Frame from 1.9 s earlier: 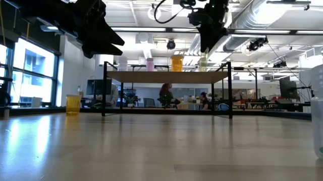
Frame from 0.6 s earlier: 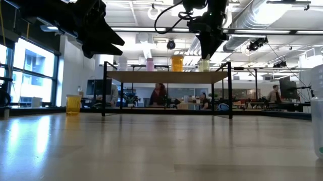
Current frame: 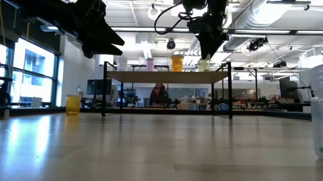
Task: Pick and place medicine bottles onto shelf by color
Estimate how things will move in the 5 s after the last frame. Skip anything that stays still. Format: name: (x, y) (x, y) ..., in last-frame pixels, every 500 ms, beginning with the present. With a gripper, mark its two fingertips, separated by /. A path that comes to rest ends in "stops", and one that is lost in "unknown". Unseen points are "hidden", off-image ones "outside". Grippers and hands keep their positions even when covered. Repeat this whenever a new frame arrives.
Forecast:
robot's left gripper: (122, 53)/(124, 45) (122, 53)/(124, 45) (122, 53)/(124, 45) (121, 55)/(123, 47) (121, 56)/(124, 47) (120, 58)/(123, 49) (118, 61)/(121, 50) (107, 70)/(110, 60) (88, 66)/(97, 57) (70, 73)/(85, 68) (63, 83)/(81, 82)
robot's right gripper: (204, 59)/(209, 60) (202, 54)/(206, 55) (217, 43)/(220, 45) (224, 16)/(226, 17) (246, 33)/(247, 31) (257, 53)/(260, 52) (251, 47)/(255, 46) (253, 50)/(257, 49) stops

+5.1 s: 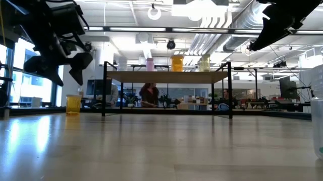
orange medicine bottle: (73, 105) (73, 105) (73, 105) (73, 105) (73, 103) (75, 99) (82, 84) (92, 60) (102, 43) (118, 39) (141, 39)
robot's left gripper: (63, 85)/(81, 84) (66, 89)/(84, 89) (66, 96)/(84, 97) (66, 100)/(84, 102) (69, 100)/(80, 102) (71, 96)/(81, 98) (78, 83)/(88, 83) (89, 58)/(98, 58) (99, 40)/(107, 38) (115, 40)/(122, 37) (138, 36)/(146, 33)

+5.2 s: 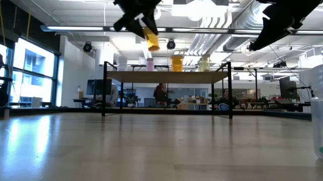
orange medicine bottle: (151, 39) (169, 50) (174, 55) (175, 56) (175, 56) (176, 55) (177, 57) (176, 61) stops
robot's left gripper: (148, 39)/(156, 35) (167, 49)/(175, 46) (172, 56)/(181, 54) (171, 56)/(180, 54) (173, 56)/(181, 54) (173, 55)/(182, 53) (173, 60)/(181, 58) (173, 61)/(181, 59) (175, 60)/(184, 57) (175, 57)/(185, 54) (174, 53)/(185, 50)

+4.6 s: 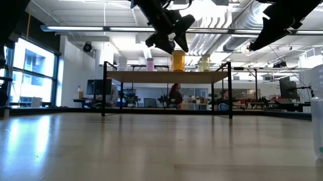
robot's left gripper: (176, 55)/(186, 52) (174, 52)/(185, 49) (175, 48)/(185, 45) (161, 28)/(169, 23) (152, 54)/(159, 50) (151, 68)/(158, 64) (165, 60)/(173, 52) (166, 59)/(174, 51) (167, 59)/(174, 52) stops
robot's right gripper: (252, 49)/(256, 49) (252, 49)/(256, 49) (252, 49)/(256, 49) (252, 50)/(255, 49) (246, 46)/(247, 47) (273, 51)/(269, 55) outside outside outside outside outside

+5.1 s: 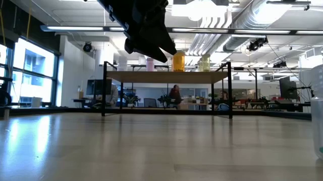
pink medicine bottle: hidden hidden hidden hidden (248, 45) (213, 41) (196, 36) (185, 32) stops
robot's left gripper: (167, 61)/(175, 54) (167, 61)/(175, 54) (166, 61)/(174, 55) (156, 76)/(162, 72) (149, 86)/(153, 83) (177, 52)/(182, 41) (184, 41)/(190, 27) (184, 44)/(190, 31) (186, 40)/(189, 33) stops
robot's right gripper: outside outside outside outside/(321, 56) (250, 39)/(243, 45) (213, 29)/(209, 36) (195, 30)/(194, 37) (188, 22)/(187, 29) (188, 23)/(187, 31) (189, 23)/(187, 30) (190, 13)/(187, 27)

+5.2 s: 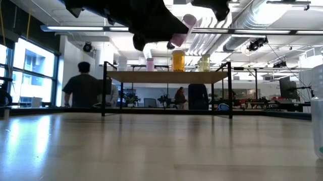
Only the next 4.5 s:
pink medicine bottle: (183, 31) (165, 33) (152, 45) (152, 51) (152, 56) (151, 60) stops
robot's left gripper: (185, 38)/(188, 33) (166, 37)/(171, 34) (153, 49)/(157, 46) (153, 54)/(157, 53) (153, 61)/(157, 60) (150, 66)/(154, 65) (149, 66)/(153, 66) (148, 67)/(154, 66) stops
robot's right gripper: outside/(192, 7) outside outside stops

